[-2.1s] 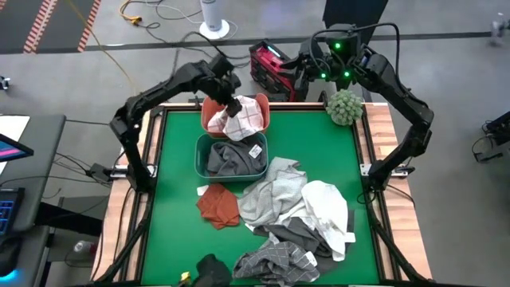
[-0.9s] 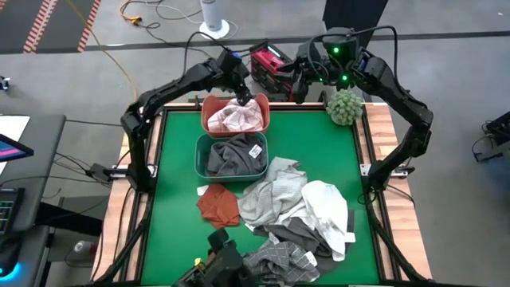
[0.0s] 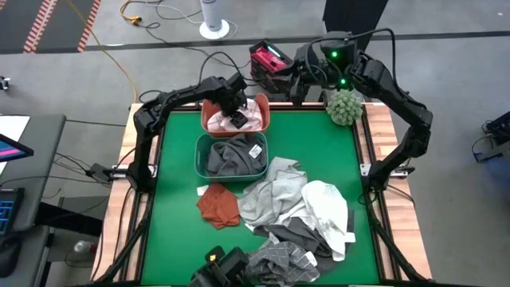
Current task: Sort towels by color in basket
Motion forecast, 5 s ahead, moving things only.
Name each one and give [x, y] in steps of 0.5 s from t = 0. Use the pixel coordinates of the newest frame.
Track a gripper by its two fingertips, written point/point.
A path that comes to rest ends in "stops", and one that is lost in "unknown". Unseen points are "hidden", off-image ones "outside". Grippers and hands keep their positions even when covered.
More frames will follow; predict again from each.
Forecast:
light grey towel: [269, 195] [269, 195] [269, 195] [269, 195] [269, 195] [269, 195] [269, 195] [269, 196] [269, 196] [269, 192] [281, 124]
robot's left gripper: [234, 118]/[239, 124] [234, 105]/[239, 112] [230, 121]/[234, 128] [234, 109]/[237, 116] [243, 115]/[247, 122] [243, 96]/[247, 104] [246, 108]/[249, 118] [222, 135]/[226, 144] [213, 145]/[216, 155] [211, 141]/[214, 151] [212, 117]/[217, 127]
robot's right gripper: [272, 79]/[274, 73] [272, 79]/[274, 73] [271, 81]/[273, 74] [271, 84]/[273, 77] [270, 91]/[272, 85] [292, 103]/[294, 97] [295, 163]/[295, 158] [278, 195]/[278, 188] [280, 203]/[280, 202] [270, 174]/[270, 174] [305, 77]/[305, 77]

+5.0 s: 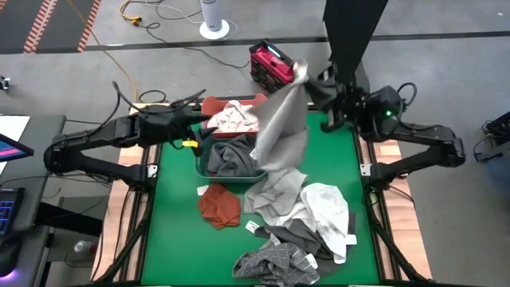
light grey towel: [281, 124] [276, 98] [243, 81] [243, 75] [238, 101] [241, 116] stops
robot's left gripper: [212, 117]/[217, 127] [204, 101]/[211, 109] [200, 89]/[208, 97] [197, 87]/[206, 95] [194, 86]/[204, 93] [192, 84]/[201, 91] [191, 85]/[201, 92] [191, 86]/[201, 92] [193, 89]/[202, 96] stops
robot's right gripper: [305, 77]/[305, 77] [273, 54]/[273, 54] [257, 25]/[257, 25] [250, 18]/[250, 18] [229, 76]/[229, 75] [226, 99]/[226, 99] [247, 112]/[247, 112] [250, 126]/[251, 123] [241, 115]/[242, 104] [240, 128]/[244, 121] [234, 108]/[237, 101]

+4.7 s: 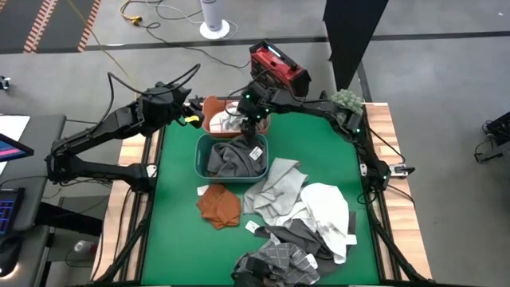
white towel: [327, 218] [327, 218] [327, 218] [327, 218] [327, 218] [327, 219] [329, 221] [324, 217] [299, 185] [271, 138] [260, 110]
robot's left gripper: [192, 90]/[201, 97] [192, 91]/[201, 98] [189, 91]/[198, 98] [189, 91]/[198, 98] [200, 98]/[209, 105] [199, 120]/[206, 128] [197, 135]/[202, 144] [198, 147]/[202, 157] [219, 151]/[223, 162] [247, 126]/[250, 134] [252, 102]/[256, 109]
robot's right gripper: [240, 125]/[242, 119] [232, 101]/[235, 95] [238, 116]/[240, 111] [253, 104]/[256, 99] [289, 162]/[290, 157] [307, 199]/[311, 193] [319, 220]/[327, 210] [316, 221]/[316, 221] [289, 171]/[289, 171] [277, 137]/[277, 136] [269, 100]/[270, 100]

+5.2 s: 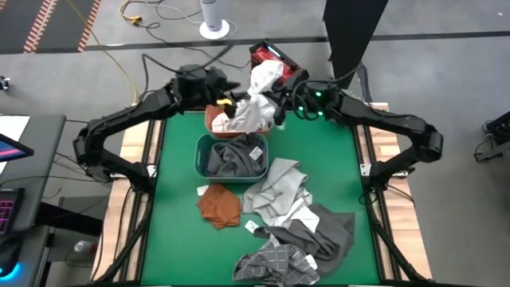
white towel: [257, 100] [241, 104] [242, 114] [242, 117] [243, 116] [243, 117] [244, 119] [244, 120] [245, 120] stops
robot's left gripper: [241, 86]/[247, 94] [225, 79]/[231, 88] [220, 85]/[226, 93] [220, 81]/[227, 89] [220, 82]/[227, 90] [214, 84]/[221, 92] [210, 81]/[216, 89] [210, 80]/[216, 88] [209, 79]/[216, 87] [210, 80]/[217, 88] [230, 116]/[234, 124]
robot's right gripper: [264, 90]/[264, 90] [235, 90]/[235, 90] [253, 115]/[253, 115] [258, 125]/[259, 123] [255, 111]/[260, 101] [247, 124]/[250, 117] [250, 111]/[253, 105] [246, 113]/[250, 108] [247, 108]/[250, 103] [270, 123]/[272, 114] [290, 168]/[290, 158]

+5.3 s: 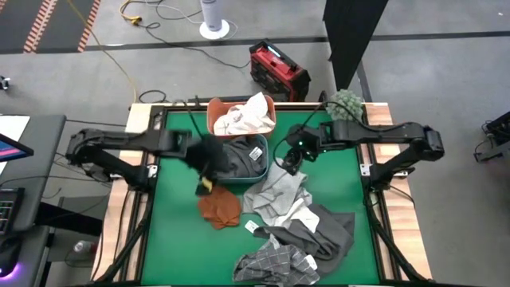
rust orange towel: [218, 206] [219, 206] [220, 206] [222, 207] [230, 193] [241, 169] [244, 154] [240, 155] [241, 156] stops
robot's left gripper: [228, 172]/[226, 183] [211, 208]/[208, 219] [213, 208]/[210, 219] [215, 213]/[213, 221] [233, 205]/[233, 205] [238, 148]/[238, 148] [235, 161]/[235, 161] [219, 156]/[222, 160] [220, 132]/[225, 140] [219, 117]/[225, 125] [215, 118]/[222, 127]
robot's right gripper: [283, 161]/[289, 153] [258, 186]/[265, 182] [254, 206]/[261, 203] [257, 202]/[263, 199] [275, 173]/[282, 169] [292, 118]/[299, 114] [268, 126]/[272, 119] [241, 145]/[243, 139] [244, 164]/[245, 159] [228, 145]/[229, 140] [232, 160]/[232, 155]

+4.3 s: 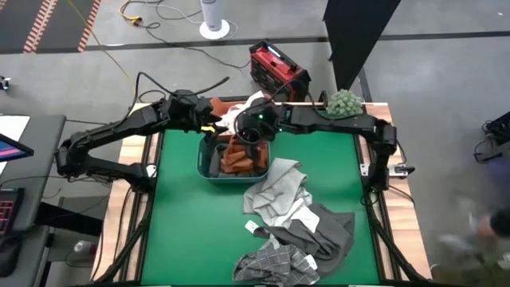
robot's left gripper: [223, 121]/[228, 129] [215, 118]/[222, 127] [215, 118]/[222, 127] [215, 117]/[221, 126] [212, 114]/[220, 123] [213, 116]/[221, 124] [214, 116]/[221, 124] [215, 116]/[220, 122] [215, 116]/[220, 122] [221, 117]/[226, 123] [231, 118]/[235, 124]
robot's right gripper: [233, 141]/[233, 136] [234, 169]/[234, 164] [227, 132]/[227, 127] [231, 139]/[231, 134] [231, 133]/[232, 129] [230, 135]/[232, 131] [229, 138]/[230, 134] [229, 137]/[230, 133] [229, 136]/[230, 132] [236, 133]/[237, 129] [260, 117]/[261, 113]

